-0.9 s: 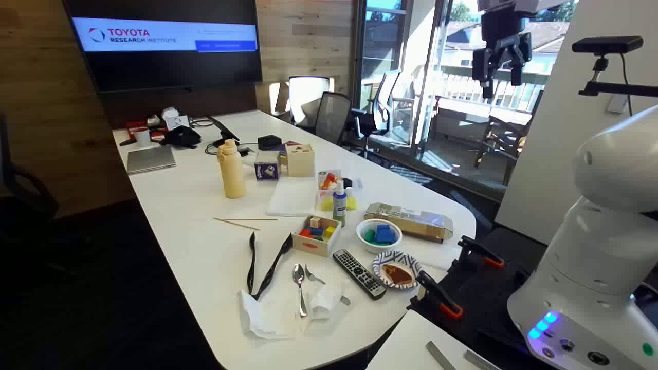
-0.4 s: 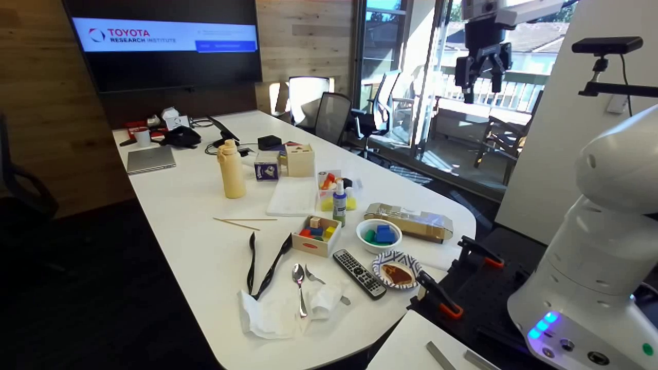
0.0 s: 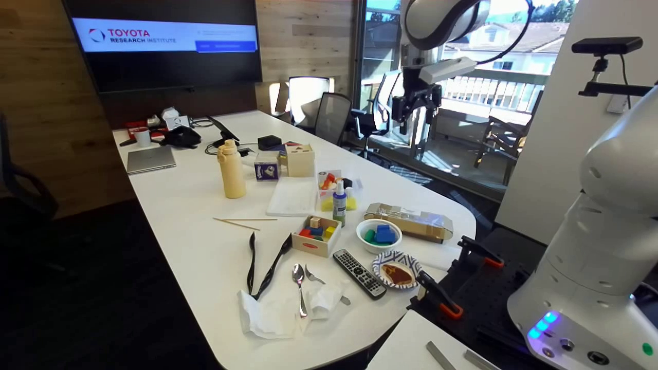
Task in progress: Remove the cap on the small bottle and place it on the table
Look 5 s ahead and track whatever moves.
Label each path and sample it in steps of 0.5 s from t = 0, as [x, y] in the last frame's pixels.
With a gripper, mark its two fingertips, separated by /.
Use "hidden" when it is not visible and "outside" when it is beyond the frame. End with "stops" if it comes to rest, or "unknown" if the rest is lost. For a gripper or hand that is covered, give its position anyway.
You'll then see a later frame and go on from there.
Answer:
small clear bottle cap: [340, 185] [340, 185] [340, 185] [340, 185] [340, 185] [340, 185] [340, 185] [340, 183] [338, 174] [345, 178] [355, 186]
gripper: [427, 124]/[404, 133] [378, 158]/[356, 165] [358, 170]/[337, 177] [354, 172]/[333, 179] [353, 175]/[331, 181] [350, 179]/[331, 184] [343, 184]/[337, 186] [343, 183]/[337, 185] [340, 176]/[334, 177] [341, 165]/[335, 166] [361, 174]/[355, 176]

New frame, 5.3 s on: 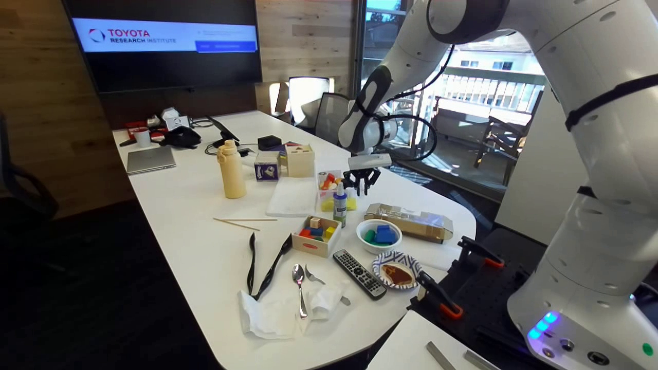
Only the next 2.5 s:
gripper: [365, 193]/[359, 194] [363, 205]/[357, 206] [362, 206]/[354, 206] [368, 198]/[349, 199] [365, 188]/[343, 188] [363, 179]/[342, 180]

